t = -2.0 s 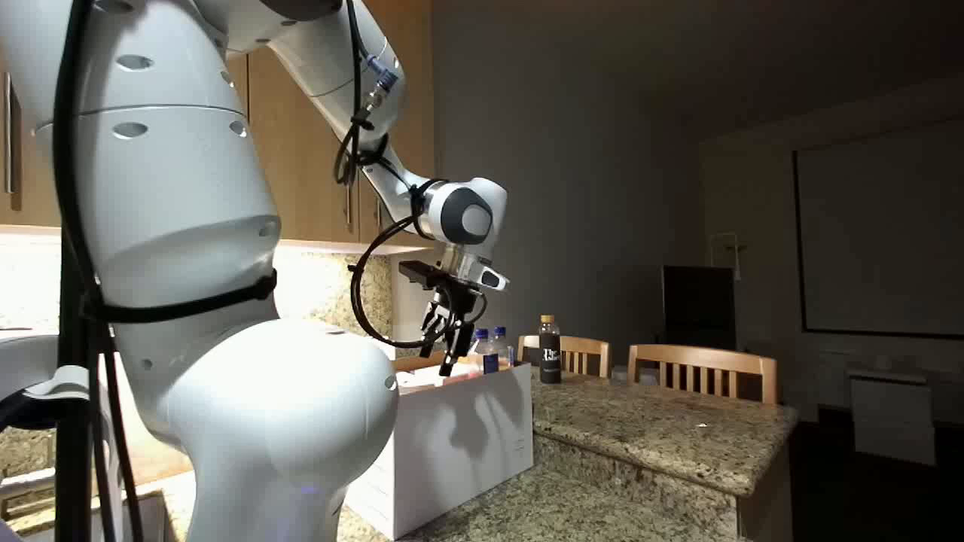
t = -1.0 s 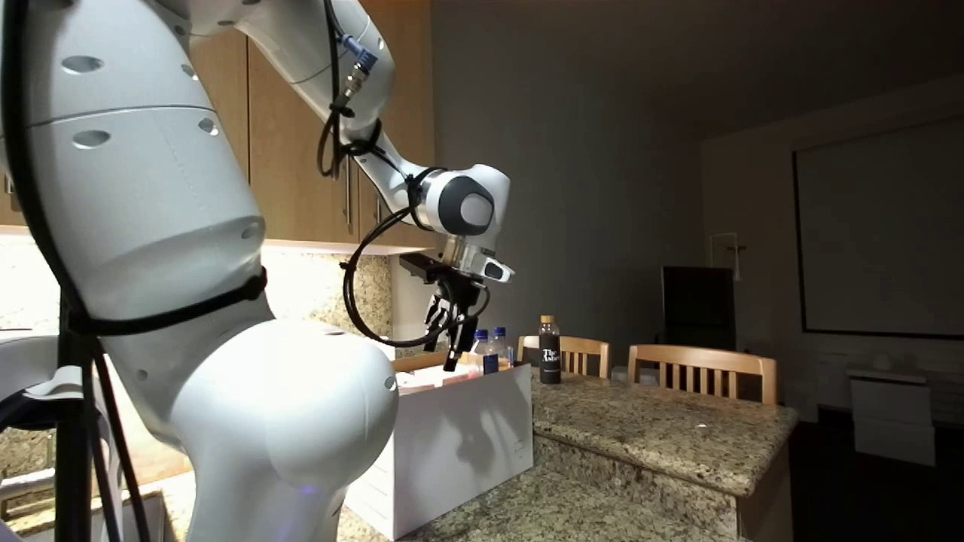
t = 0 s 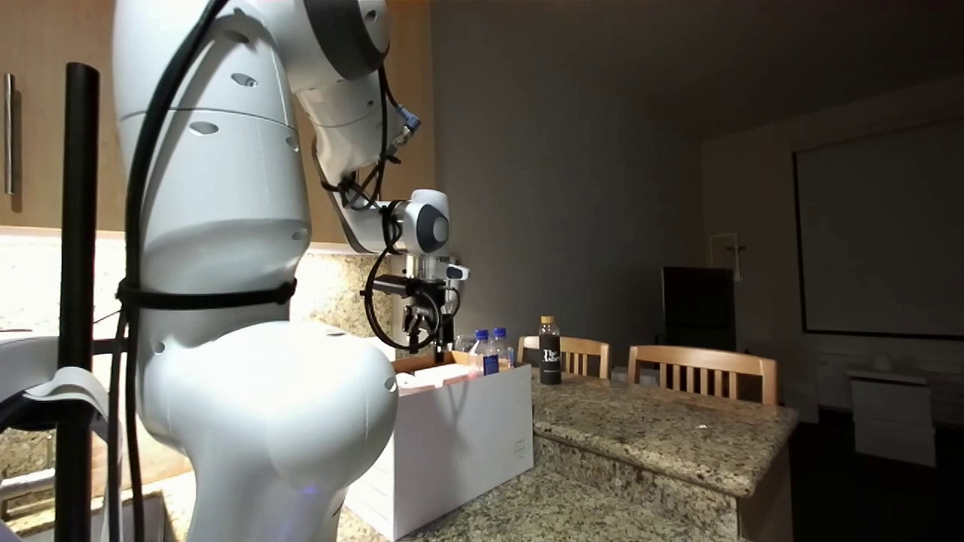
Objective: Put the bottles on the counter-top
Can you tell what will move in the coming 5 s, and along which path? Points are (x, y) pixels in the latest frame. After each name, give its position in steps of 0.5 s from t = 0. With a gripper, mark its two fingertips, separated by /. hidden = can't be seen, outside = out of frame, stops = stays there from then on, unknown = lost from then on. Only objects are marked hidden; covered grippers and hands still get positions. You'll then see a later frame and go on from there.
small blue-capped water bottle: (482, 369) (482, 369) (482, 369) (481, 369) (478, 369) (476, 369) (477, 369) (478, 367) (487, 358) (496, 348) (508, 357)
gripper: (438, 362)/(415, 353) (465, 340)/(441, 335) (484, 329)/(460, 327) (482, 340)/(467, 338) (478, 341)/(473, 340) (488, 340)/(472, 340) (488, 343)/(475, 343) (483, 339)/(475, 339) (482, 324)/(474, 324) (497, 297)/(490, 297) (510, 323)/(505, 322)

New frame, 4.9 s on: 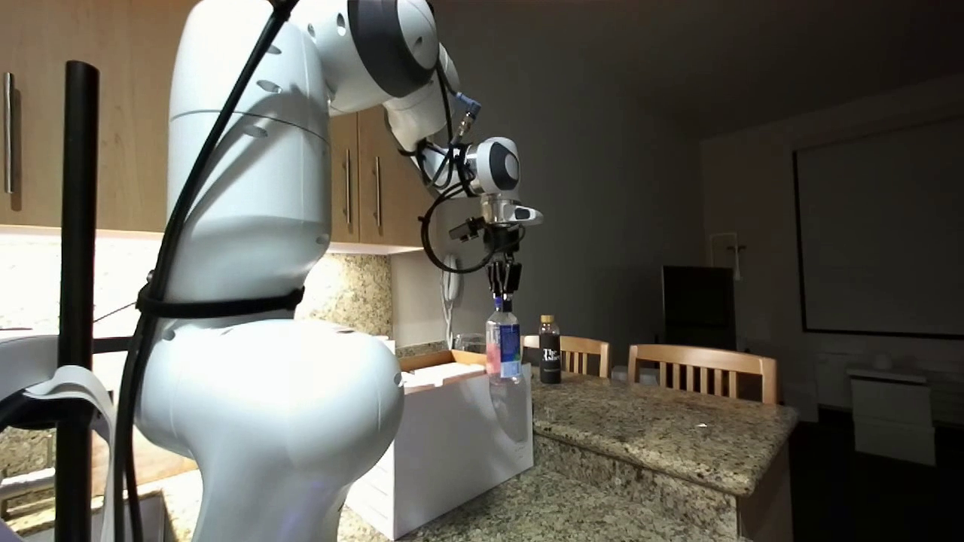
small blue-capped water bottle: (503, 342) (523, 398) (540, 460) (555, 477) stops
gripper: (507, 312)/(502, 312) (520, 362)/(515, 360) (538, 423)/(535, 418) (551, 435)/(549, 426) (548, 442)/(547, 431) (545, 446)/(545, 427) (545, 447)/(544, 430) (543, 445)/(542, 426) (490, 378)/(485, 358) (482, 299)/(467, 296) (493, 314)/(474, 313)

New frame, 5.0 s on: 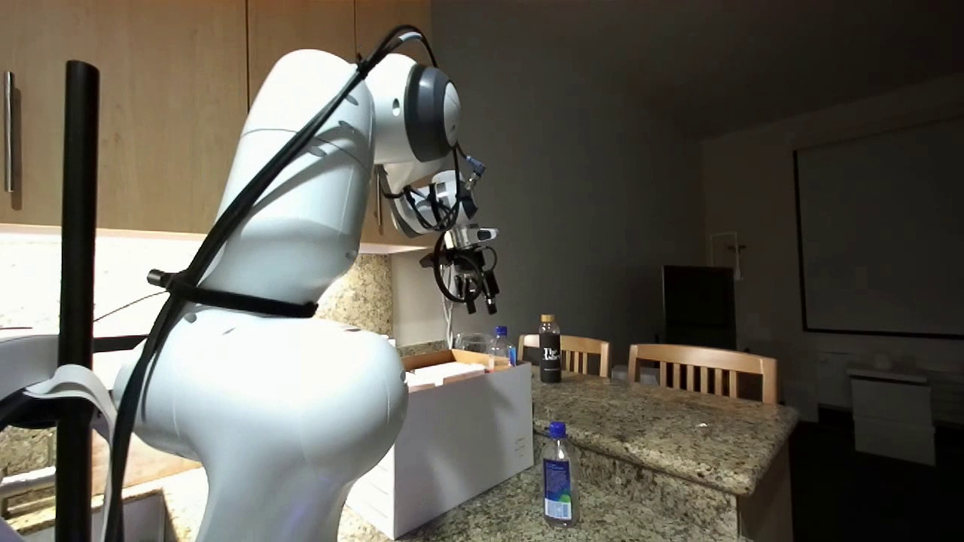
large blue-capped water bottle: (500, 363) (500, 363) (499, 362) (499, 361) (499, 361) (498, 357) (497, 346) (496, 336) (513, 337) (545, 349) (578, 360)
gripper: (493, 314)/(474, 313) (504, 333)/(486, 332) (512, 338)/(500, 337) (510, 337)/(504, 337) (513, 336)/(499, 335) (508, 340)/(499, 340) (506, 338)/(500, 338) (503, 326)/(497, 326) (498, 274)/(494, 275) (520, 243)/(519, 244) (572, 279)/(572, 279)

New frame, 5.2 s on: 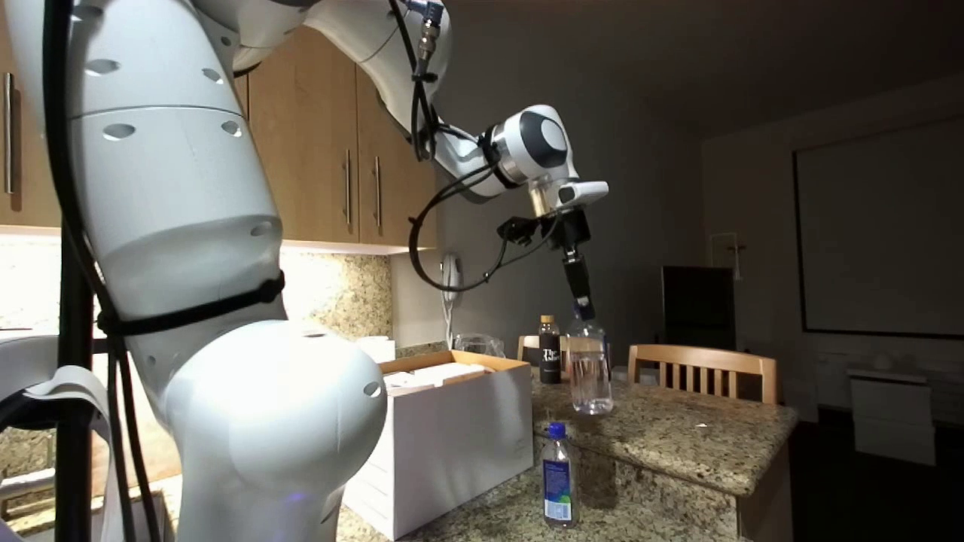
large blue-capped water bottle: (590, 364) (586, 410) (579, 416) (578, 452) (613, 489) (628, 507) stops
gripper: (590, 318)/(591, 316) (586, 366)/(587, 362) (581, 367)/(582, 363) (579, 411)/(580, 407) (624, 450)/(628, 446) (638, 464)/(645, 459) (638, 440)/(652, 430) (616, 382)/(631, 379) (575, 351)/(578, 358) (653, 376)/(624, 376) (708, 396)/(656, 389)

